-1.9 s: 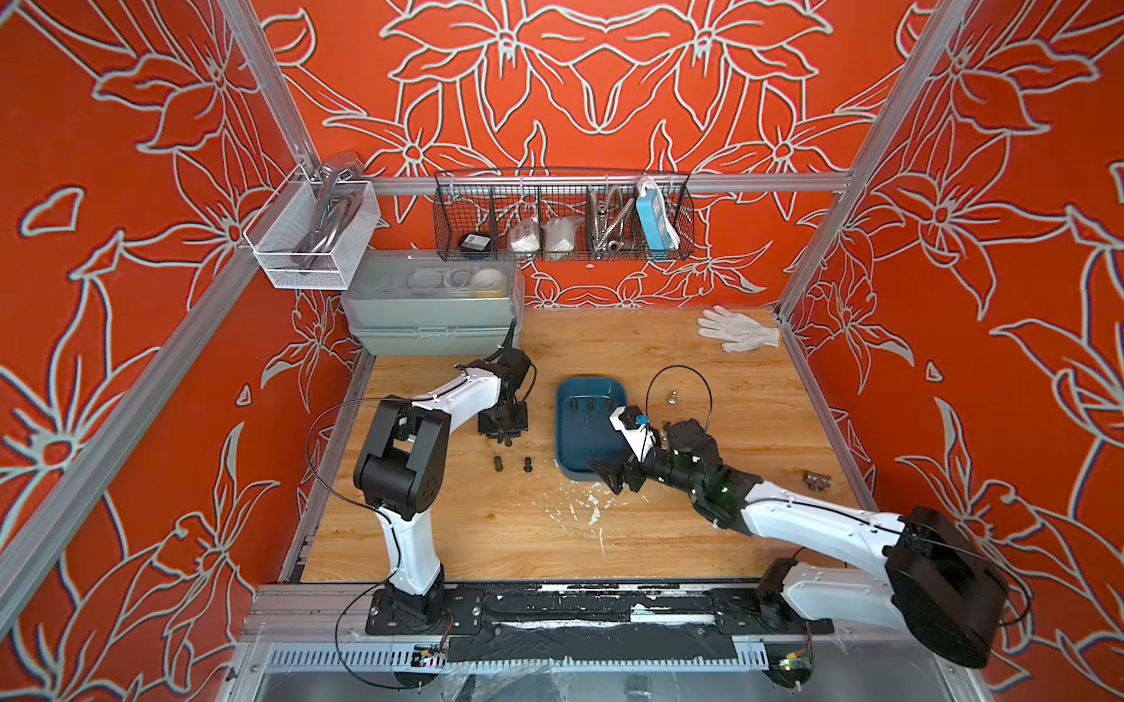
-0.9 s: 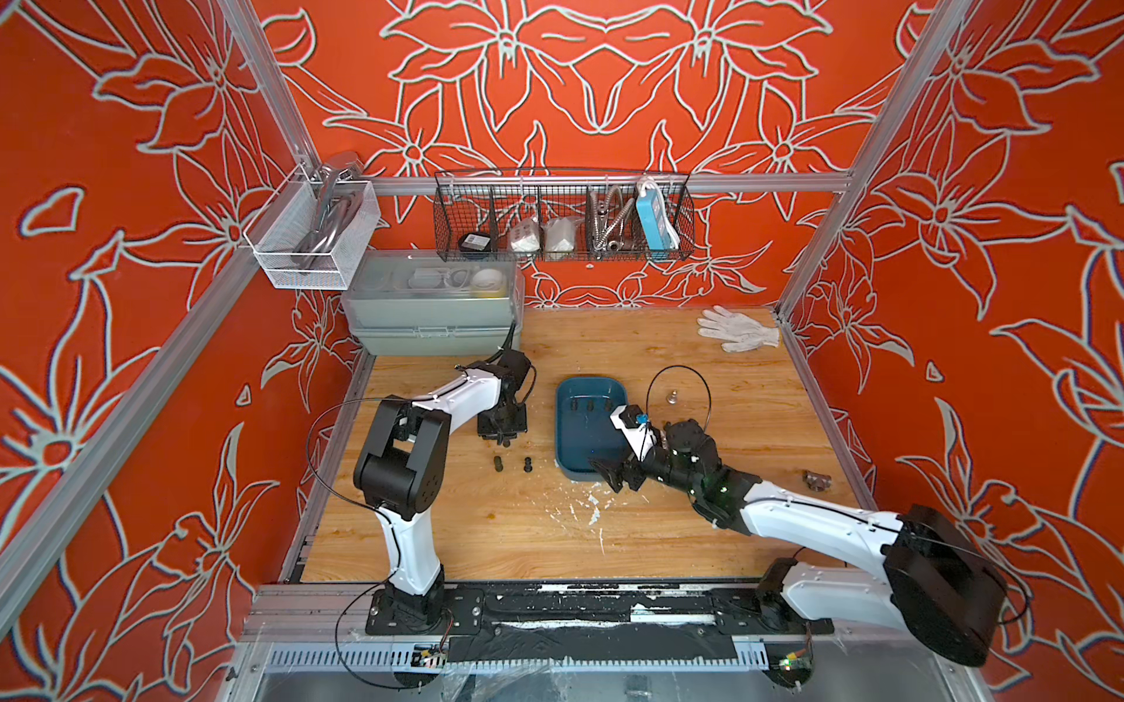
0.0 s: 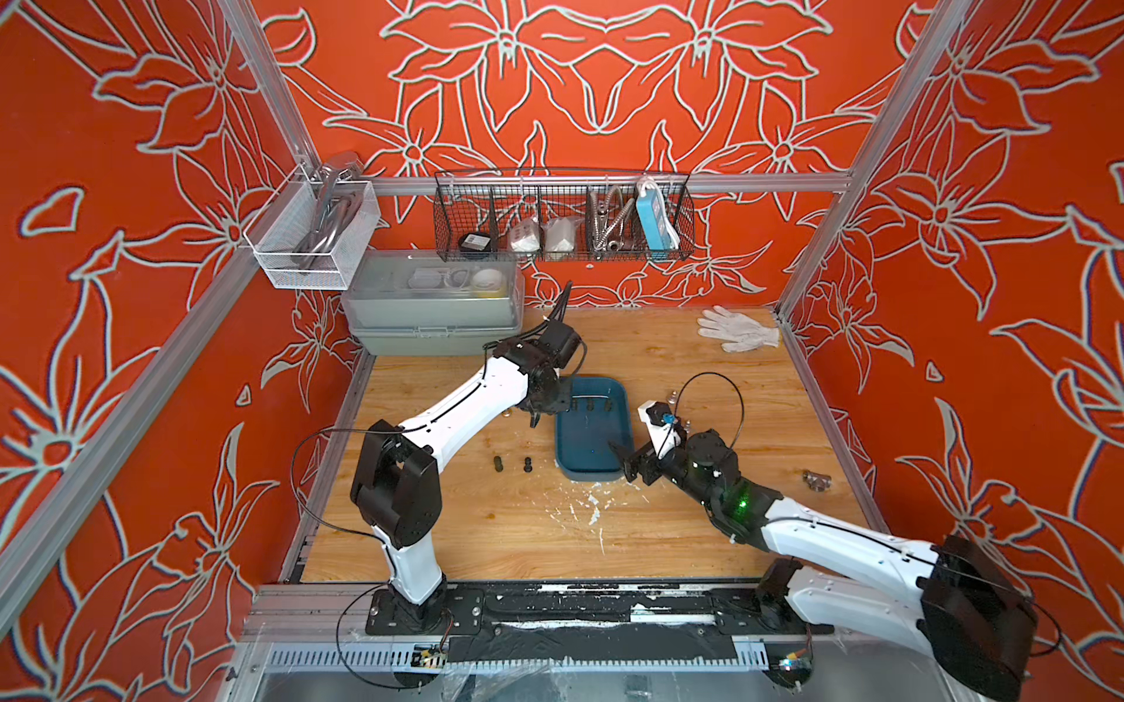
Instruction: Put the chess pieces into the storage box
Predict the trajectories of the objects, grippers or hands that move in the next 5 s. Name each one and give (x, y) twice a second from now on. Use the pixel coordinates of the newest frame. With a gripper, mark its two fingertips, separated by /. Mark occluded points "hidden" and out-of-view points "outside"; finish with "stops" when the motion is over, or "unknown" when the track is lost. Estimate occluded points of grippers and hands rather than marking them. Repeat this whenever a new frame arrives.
black chess piece: (536, 418) (567, 419) stops
robot's left gripper: (548, 404)/(553, 404) (572, 412)/(577, 413) (573, 413)/(578, 414) (573, 415)/(578, 415) (573, 416)/(578, 417) (573, 415)/(578, 416) (572, 415)/(578, 416) (569, 414)/(582, 417) (567, 391)/(586, 393) (520, 427)/(539, 427) (518, 465)/(536, 464)

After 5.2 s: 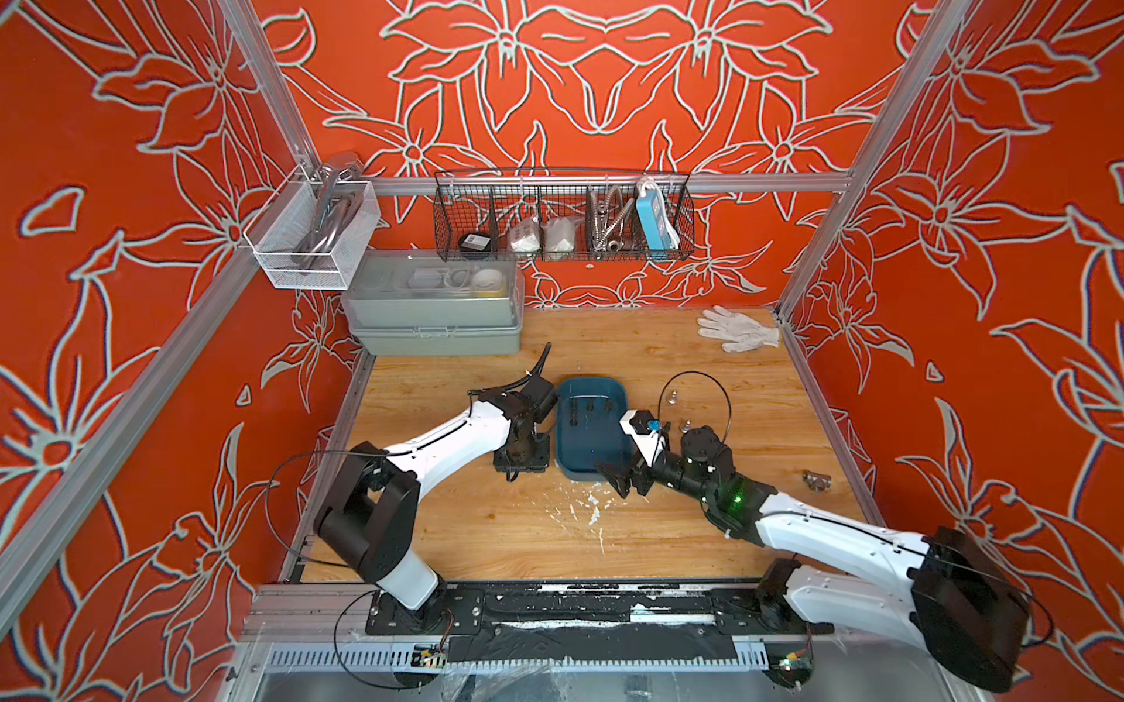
black chess piece: (527, 465) (527, 465) (527, 465) (527, 465) (527, 465) (527, 465) (530, 453) (537, 421) (583, 412) stops
robot's left gripper: (521, 468)/(538, 467) (520, 468)/(536, 468) (520, 466)/(533, 466) (523, 460)/(534, 460) (523, 462)/(532, 462) (525, 462)/(529, 463) (523, 455)/(526, 455) (553, 401)/(558, 402) (591, 405)/(595, 406) stops
robot's right gripper: (593, 464)/(618, 429) (592, 466)/(617, 430) (591, 468)/(616, 432) (591, 470)/(615, 435) (591, 470)/(615, 434) (592, 468)/(617, 433) (594, 462)/(621, 429) (611, 437)/(646, 414) (651, 422)/(691, 412) stops

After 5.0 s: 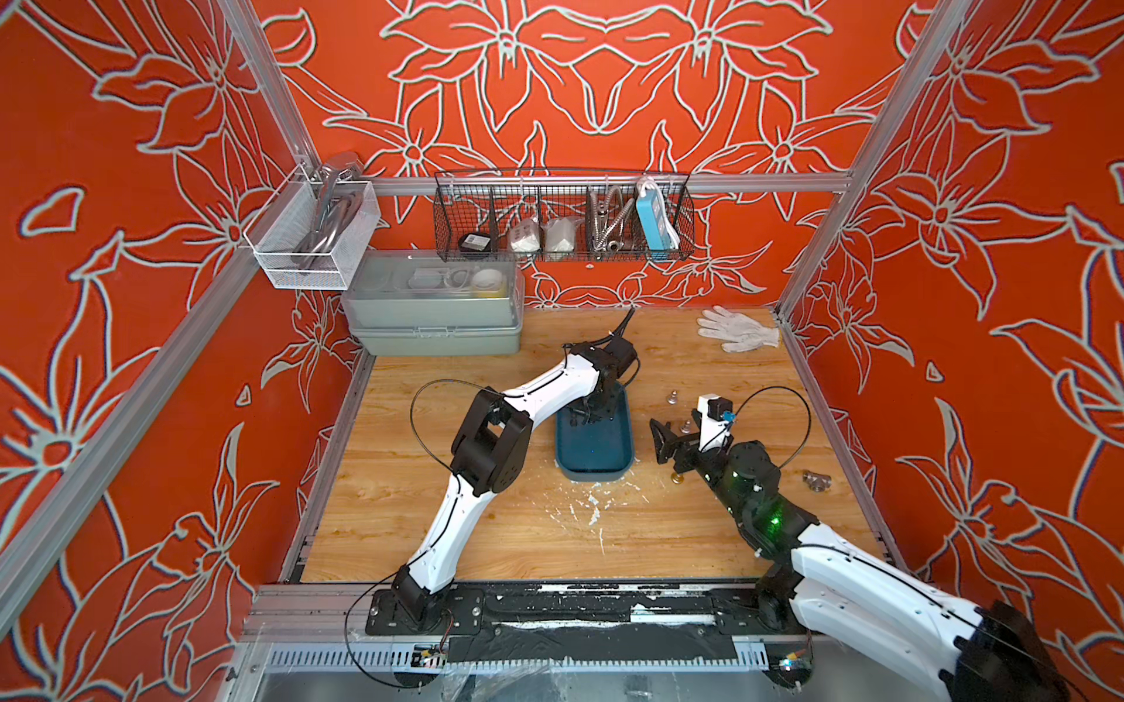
robot's left gripper: (590, 414)/(594, 415) (588, 415)/(592, 416) (589, 414)/(593, 415) (590, 411)/(594, 413) (588, 415)/(594, 416) (584, 415)/(598, 419) (585, 394)/(606, 399) (557, 401)/(586, 408) (558, 453)/(584, 466) (566, 454)/(592, 468) (567, 456)/(593, 470)
robot's right gripper: (652, 420)/(692, 411) (651, 422)/(691, 412) (651, 422)/(691, 412) (650, 422)/(690, 413) (650, 423)/(689, 413) (650, 423)/(689, 413) (649, 423)/(689, 414) (648, 378)/(688, 378) (665, 397)/(686, 397) (666, 413)/(679, 412) (663, 416)/(674, 416)

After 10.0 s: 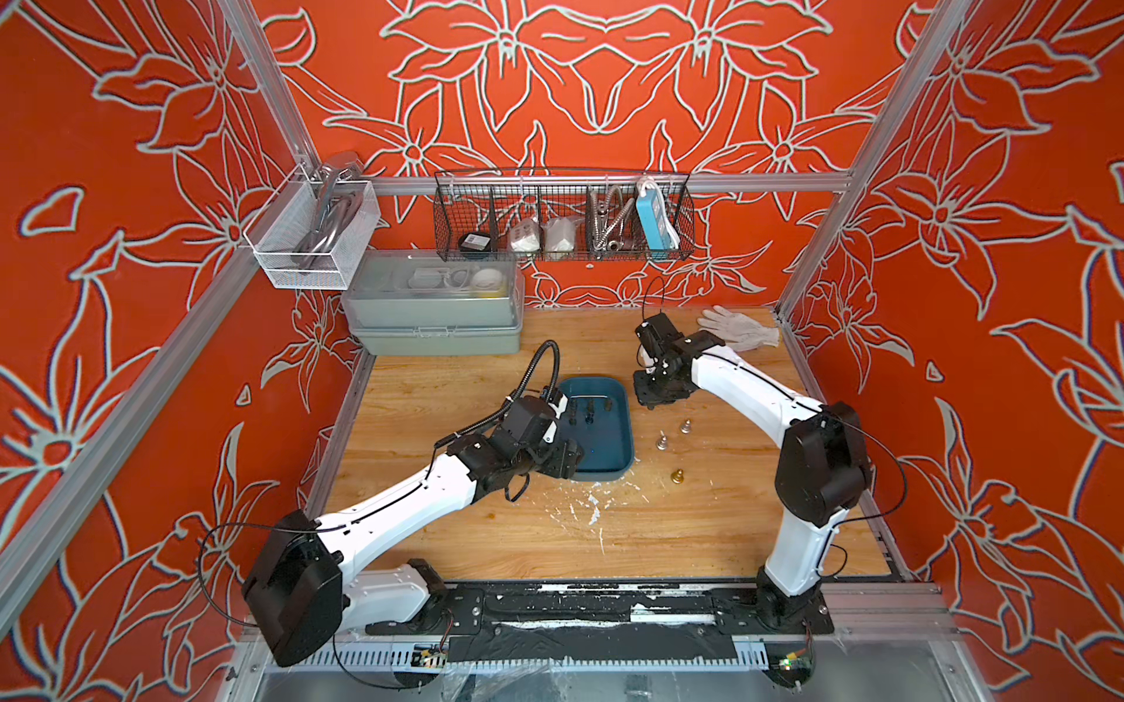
black chess piece: (653, 405) (613, 416) (606, 420) stops
robot's left gripper: (551, 444)/(581, 453) (534, 444)/(564, 447) stops
robot's right gripper: (646, 399)/(651, 399) (608, 411)/(612, 411) (606, 421)/(611, 420) (601, 415)/(605, 414) stops

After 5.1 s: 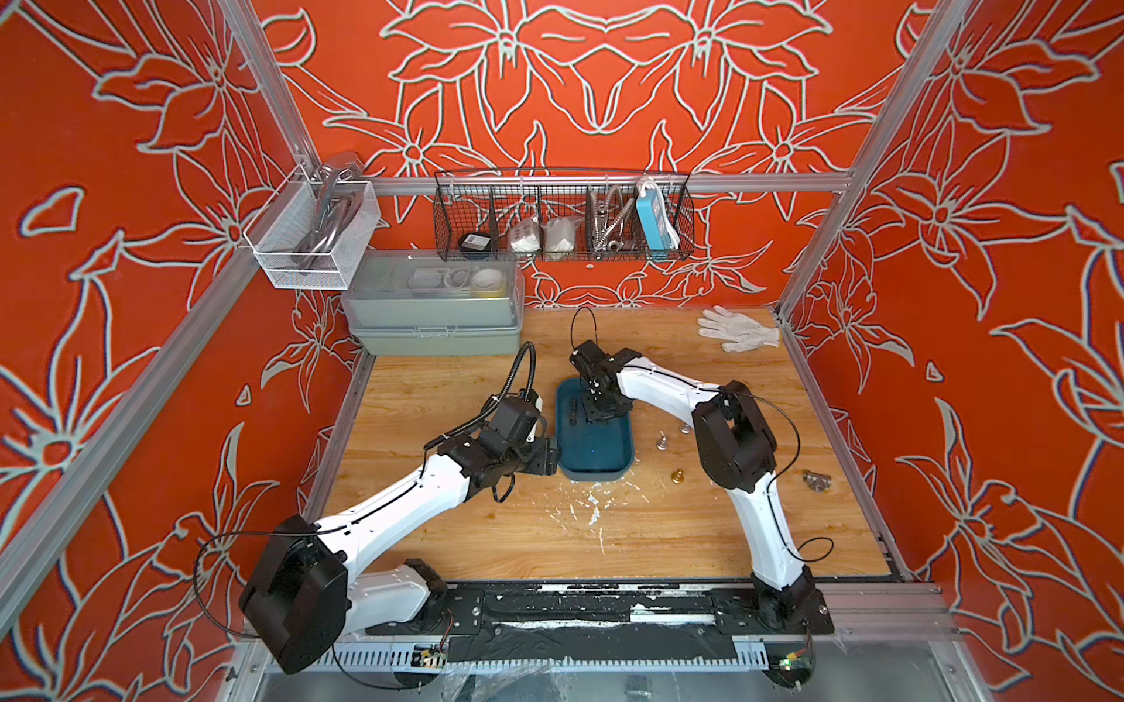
gold chess piece: hidden hidden (506, 411) (506, 411) (506, 411) (506, 411) (506, 411) (505, 411) (507, 413) (524, 425) (553, 444)
robot's left gripper: (529, 448)/(559, 451) (518, 420)/(548, 419) (495, 392)/(519, 386) (497, 401)/(516, 398) (501, 406)/(511, 404) (503, 405)/(507, 405) (500, 408)/(510, 407) (503, 407)/(506, 407) (500, 409)/(504, 409) (549, 401)/(553, 402) (574, 419)/(578, 420)
robot's right gripper: (597, 416)/(610, 413) (595, 401)/(613, 396) (610, 406)/(635, 398) (589, 437)/(610, 424) (590, 437)/(611, 423) (591, 440)/(613, 426) (592, 442)/(613, 428) (592, 444)/(613, 430) (595, 438)/(617, 425) (623, 425)/(650, 413) (624, 423)/(651, 412)

